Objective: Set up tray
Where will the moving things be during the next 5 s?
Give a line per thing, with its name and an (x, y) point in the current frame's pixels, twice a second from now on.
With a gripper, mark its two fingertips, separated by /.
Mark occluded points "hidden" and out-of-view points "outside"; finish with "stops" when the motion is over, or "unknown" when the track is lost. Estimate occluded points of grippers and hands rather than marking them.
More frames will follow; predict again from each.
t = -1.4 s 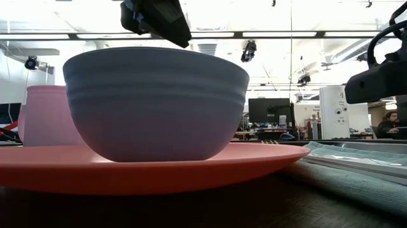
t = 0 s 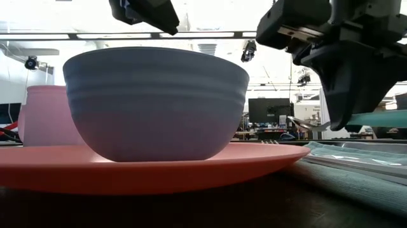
spoon with teal handle: (361, 121) (361, 137) (361, 153) stops
robot's left gripper: (175, 32)/(177, 28) (172, 34)/(173, 30) (170, 19)/(171, 14) outside outside outside outside (87, 22)/(83, 17) (86, 45)/(82, 40) (101, 57)/(99, 53) (108, 64)/(107, 61)
robot's right gripper: (341, 129)/(346, 130) (371, 161)/(382, 162) (323, 79)/(346, 88) outside outside (285, 2)/(278, 20) (308, 34)/(301, 50) (307, 54)/(303, 68) (312, 32)/(306, 48) outside/(322, 10) outside

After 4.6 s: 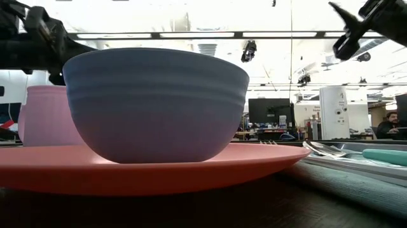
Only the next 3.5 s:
robot's left gripper: (105, 61)/(104, 57) (108, 64)/(107, 61) (108, 64)/(107, 62) (108, 65)/(107, 62) (108, 65)/(108, 62) (109, 71)/(109, 68) (110, 84)/(110, 81) (109, 97)/(109, 95)
robot's right gripper: outside/(327, 2) outside outside (332, 5)/(323, 14) stops

